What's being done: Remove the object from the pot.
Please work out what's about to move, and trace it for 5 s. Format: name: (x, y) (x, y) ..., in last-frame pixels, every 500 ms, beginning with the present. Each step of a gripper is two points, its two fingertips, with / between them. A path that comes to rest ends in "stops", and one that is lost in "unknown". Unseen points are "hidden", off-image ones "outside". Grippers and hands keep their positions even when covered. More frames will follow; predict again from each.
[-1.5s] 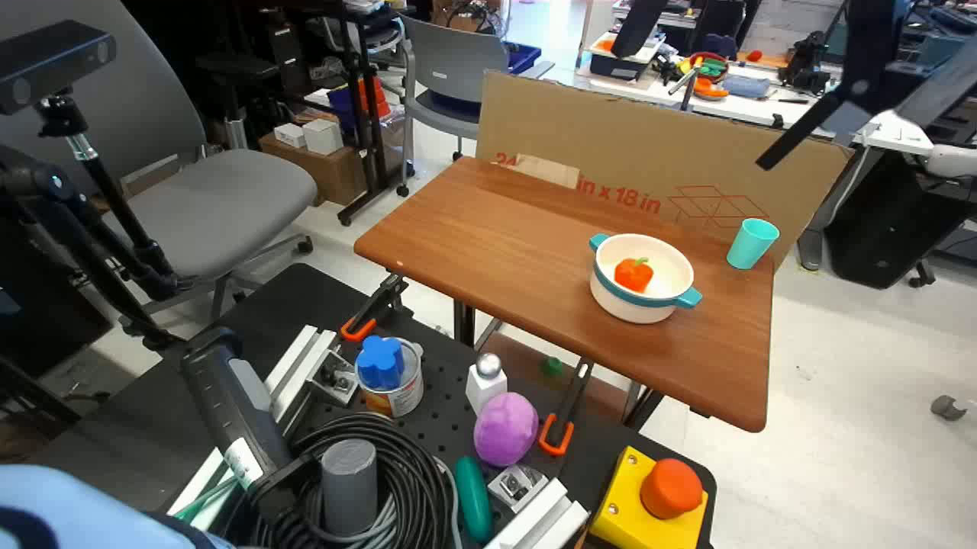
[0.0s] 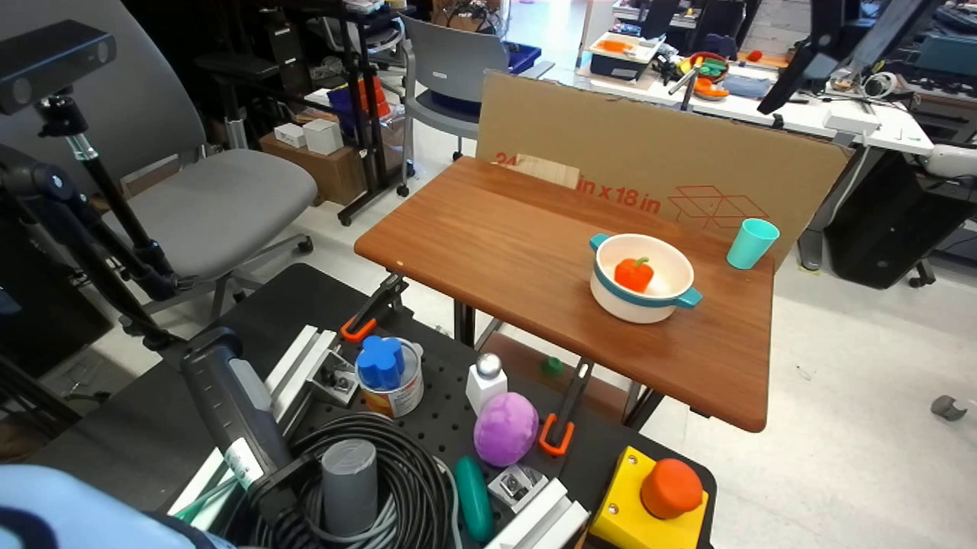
orange toy bell pepper: (633, 276) (633, 276) (633, 276) (633, 276) (633, 276) (633, 276) (633, 276) (633, 276) (633, 276) (636, 279) (632, 253)
gripper: (761, 109)/(654, 42) (777, 129)/(690, 83) (787, 199)/(701, 164) (765, 253)/(681, 225) (719, 265)/(644, 240) (695, 257)/(626, 236) (689, 258)/(622, 239) (687, 270)/(622, 252) (676, 286)/(614, 268) (655, 289)/(621, 279) (655, 255)/(621, 247)

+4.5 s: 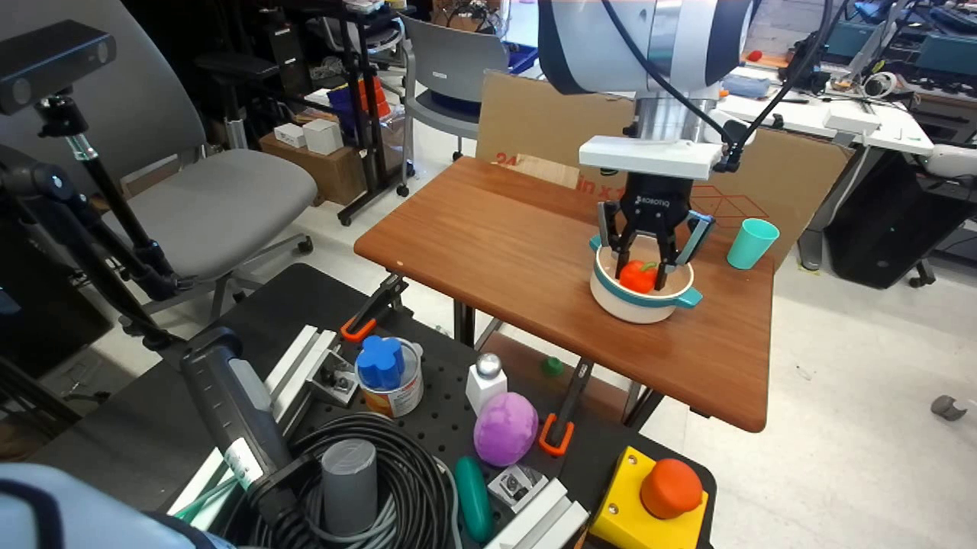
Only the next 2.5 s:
orange toy bell pepper: (637, 279) (629, 250) (588, 226) (540, 248) (532, 249) (548, 258)
gripper: (656, 288)/(622, 278) (655, 251)/(620, 243) (607, 228)/(572, 219) (556, 251)/(523, 243) (552, 250)/(522, 243) (567, 257)/(538, 252)

